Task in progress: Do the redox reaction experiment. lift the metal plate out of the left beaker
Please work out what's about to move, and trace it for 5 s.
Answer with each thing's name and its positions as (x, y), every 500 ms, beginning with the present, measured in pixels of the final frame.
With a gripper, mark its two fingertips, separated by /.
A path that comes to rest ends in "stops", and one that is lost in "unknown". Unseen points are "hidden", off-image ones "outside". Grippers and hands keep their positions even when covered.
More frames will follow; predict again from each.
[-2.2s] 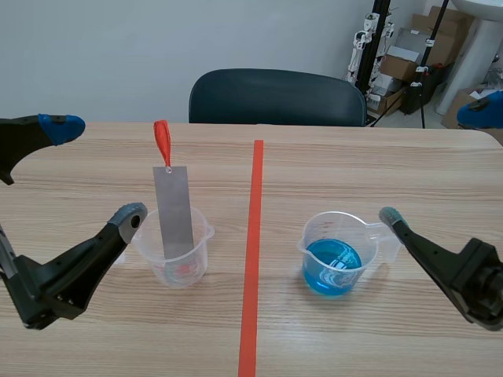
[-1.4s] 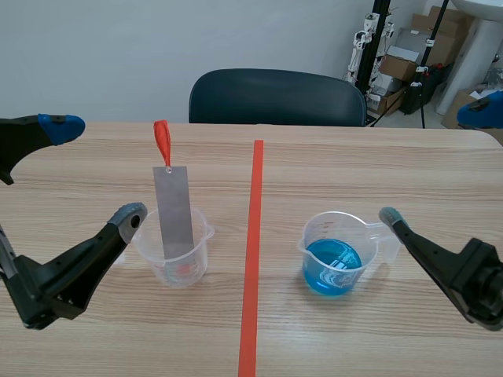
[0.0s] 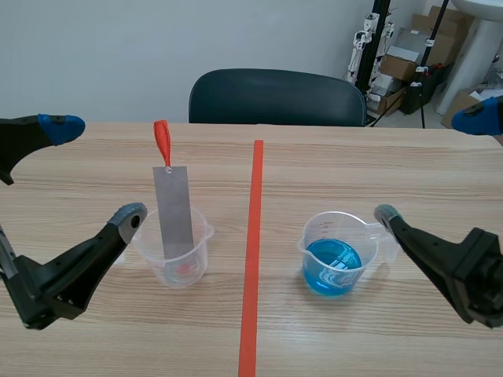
robot's left gripper: (76, 130)/(132, 202) (77, 131)/(132, 203) (77, 131)/(132, 203) (78, 136)/(132, 208) (22, 247)/(64, 322) outside outside (12, 325)/(75, 360) (31, 299)/(93, 334) stops
robot's right gripper: (392, 207)/(465, 123) (418, 142)/(485, 81) (475, 108)/outside (441, 130)/(476, 86) (395, 154)/(425, 113) (346, 154)/(380, 123) (303, 177)/(337, 136) (307, 172)/(339, 131) (244, 176)/(275, 132) (199, 195)/(233, 155) (161, 196)/(199, 158)

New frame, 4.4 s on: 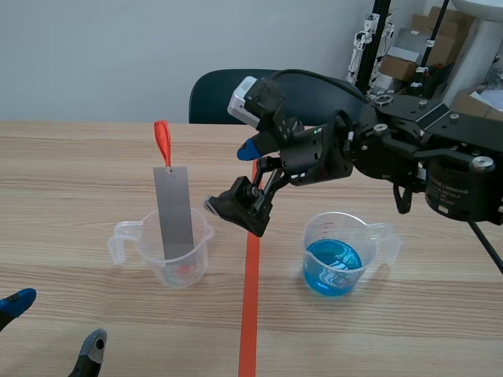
metal plate with red ribbon: (174, 208) (174, 208) (174, 208) (174, 208) (174, 208) (173, 209) (171, 210) (168, 211) (167, 213) (169, 214) (162, 210)
robot's right gripper: (209, 199)/(241, 156) (172, 188)/(209, 151) (171, 193)/(210, 160) (152, 187)/(193, 154) (161, 184)/(190, 161) (173, 180)/(186, 169) (173, 174)/(174, 173) (165, 182)/(166, 181) (166, 182)/(166, 182) (168, 182)/(168, 182) (161, 178)/(161, 177)

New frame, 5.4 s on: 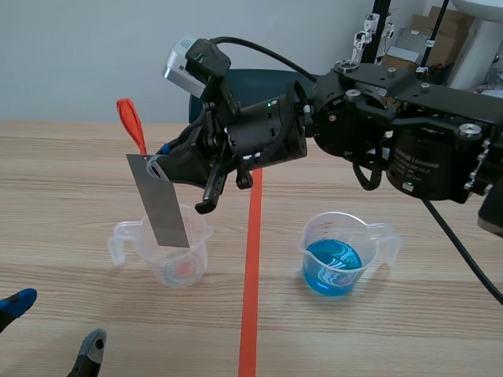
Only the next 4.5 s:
metal plate with red ribbon: (158, 196) (147, 168) (143, 134) (142, 128) (138, 126) stops
robot's right gripper: (157, 163)/(157, 163) (146, 143)/(147, 143) (149, 95)/(149, 94) (143, 85)/(144, 85) (139, 83)/(139, 83) stops

